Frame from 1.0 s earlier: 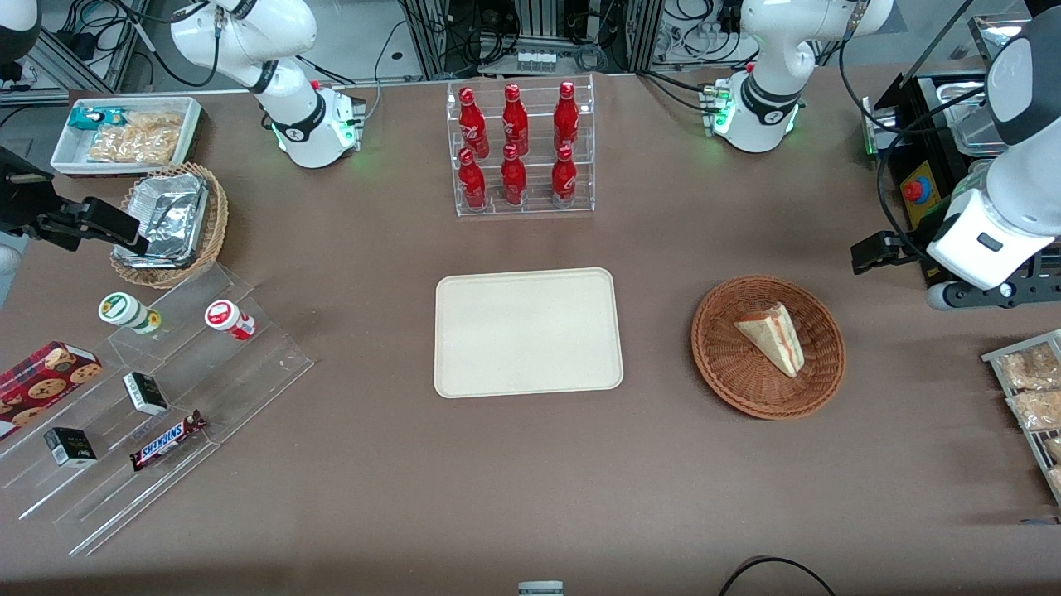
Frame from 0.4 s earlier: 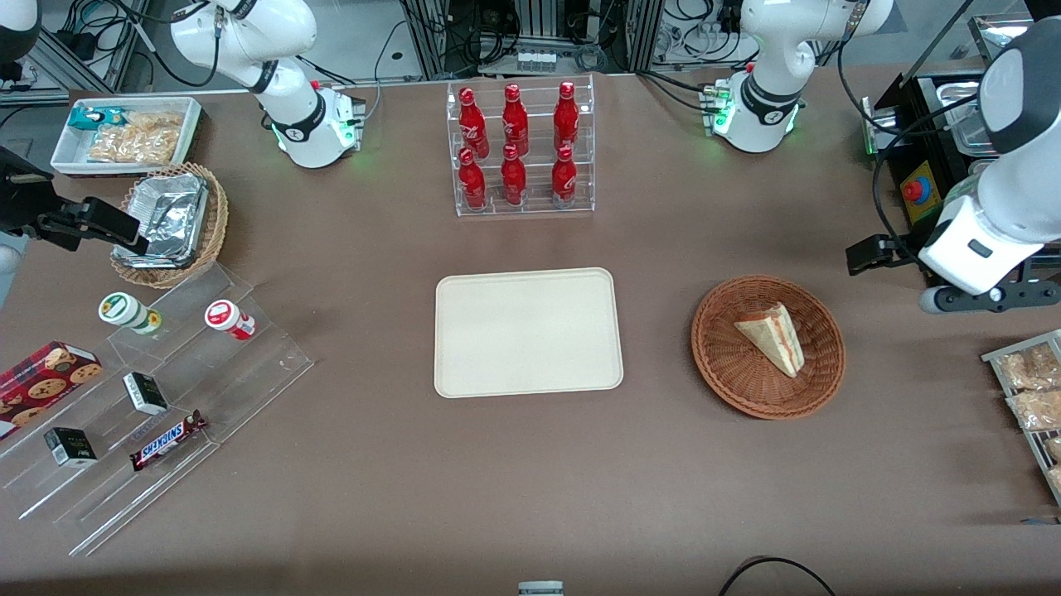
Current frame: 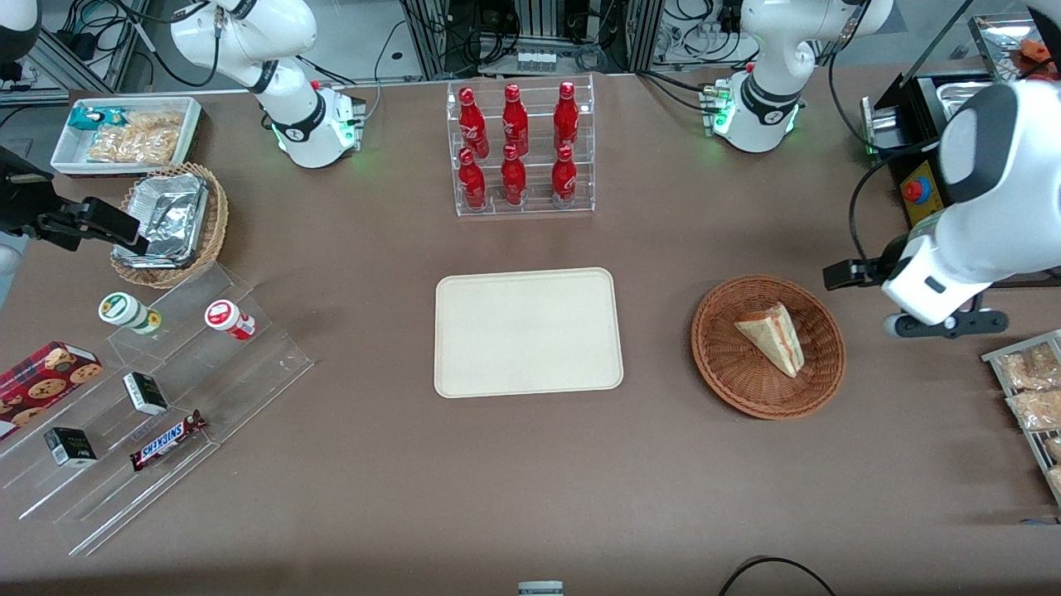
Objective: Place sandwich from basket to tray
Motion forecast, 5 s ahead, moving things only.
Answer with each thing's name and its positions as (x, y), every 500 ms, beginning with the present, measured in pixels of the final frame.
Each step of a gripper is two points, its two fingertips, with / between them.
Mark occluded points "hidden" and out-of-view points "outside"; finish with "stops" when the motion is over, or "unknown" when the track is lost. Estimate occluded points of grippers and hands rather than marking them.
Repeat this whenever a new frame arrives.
wrapped triangular sandwich: (773, 338) (773, 338) (773, 338) (773, 338) (773, 338) (773, 338) (774, 339) (777, 338) (748, 338) (664, 337) (598, 337)
gripper: (831, 284)/(891, 280) (794, 310)/(846, 307) (777, 321)/(822, 311) (774, 337)/(804, 307) (774, 339)/(793, 302) (767, 339)/(785, 302) (763, 333)/(774, 311) (774, 324)/(780, 317) (745, 318)/(751, 315) (660, 308)/(667, 307) (589, 315)/(597, 314)

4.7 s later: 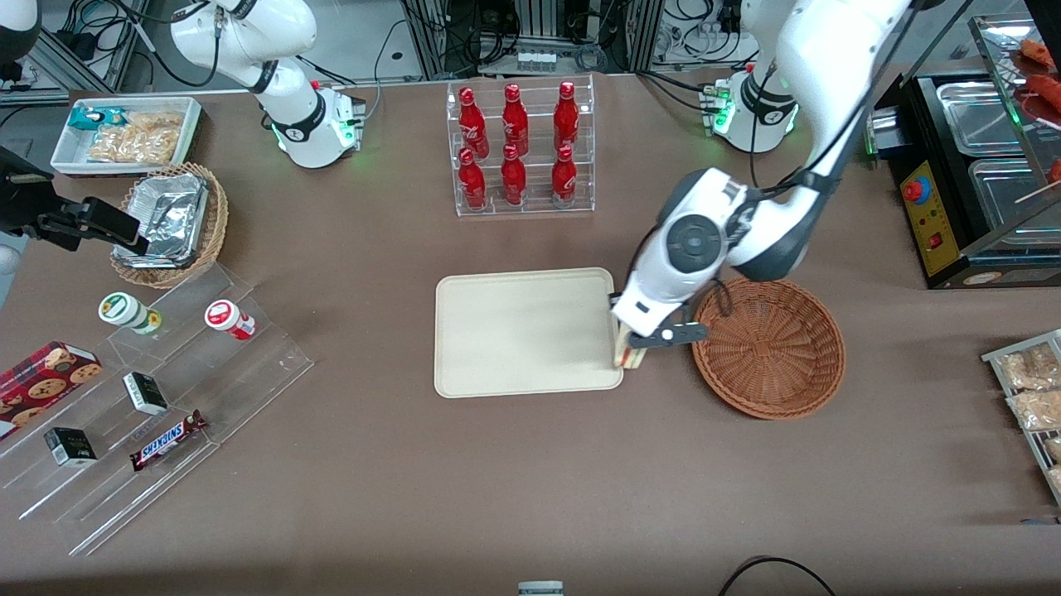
wrapped triangular sandwich: (632, 336) (576, 337) (542, 338) stops
gripper: (633, 310)/(640, 309) (567, 319)/(574, 317) (534, 314)/(541, 311) (530, 319)/(537, 317) (525, 320)/(537, 315) (505, 328)/(545, 310) (514, 326)/(558, 304) (578, 336)/(624, 314) (627, 337)/(676, 316) (688, 328)/(741, 306) (790, 270)/(853, 259)

